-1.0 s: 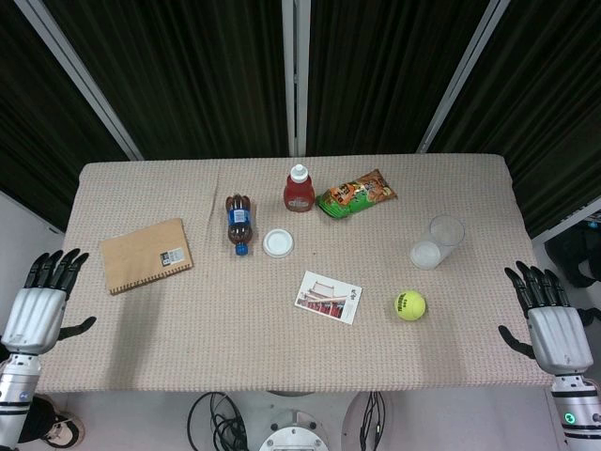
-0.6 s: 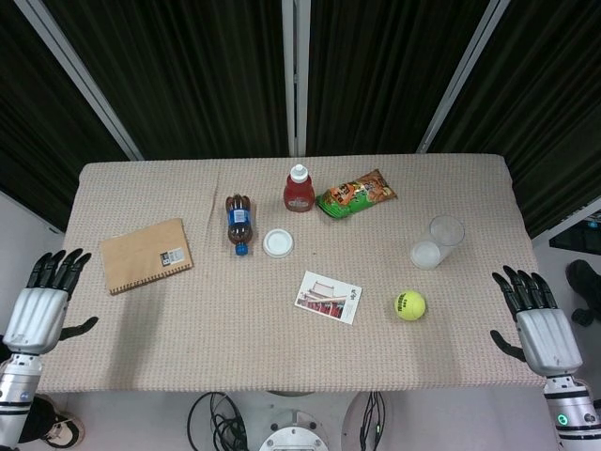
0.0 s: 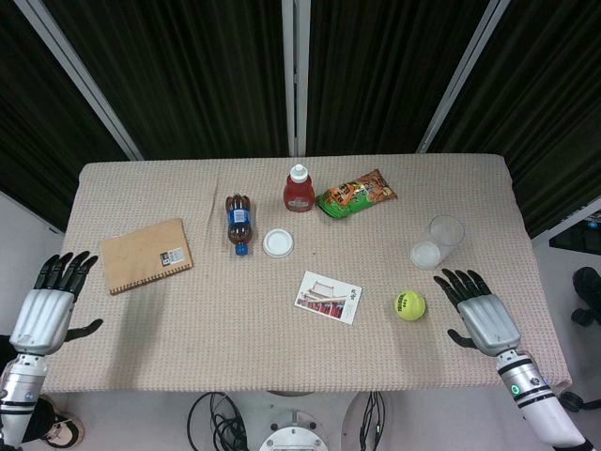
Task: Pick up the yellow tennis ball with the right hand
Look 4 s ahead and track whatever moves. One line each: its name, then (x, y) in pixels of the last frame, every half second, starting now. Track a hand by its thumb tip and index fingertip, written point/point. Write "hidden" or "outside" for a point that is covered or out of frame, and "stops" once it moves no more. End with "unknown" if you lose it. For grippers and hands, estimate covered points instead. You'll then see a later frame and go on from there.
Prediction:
yellow tennis ball: (409, 305) (409, 305) (409, 310) (411, 277) (457, 232) (460, 228) (449, 236) (439, 244) (430, 251)
right robot hand: (448, 331)/(434, 277) (419, 330)/(397, 282) (408, 327)/(393, 294) (407, 292)/(397, 261) (448, 247)/(446, 215) (449, 242)/(450, 211) (474, 267)/(480, 225) (500, 292)/(510, 238) (520, 312)/(533, 248)

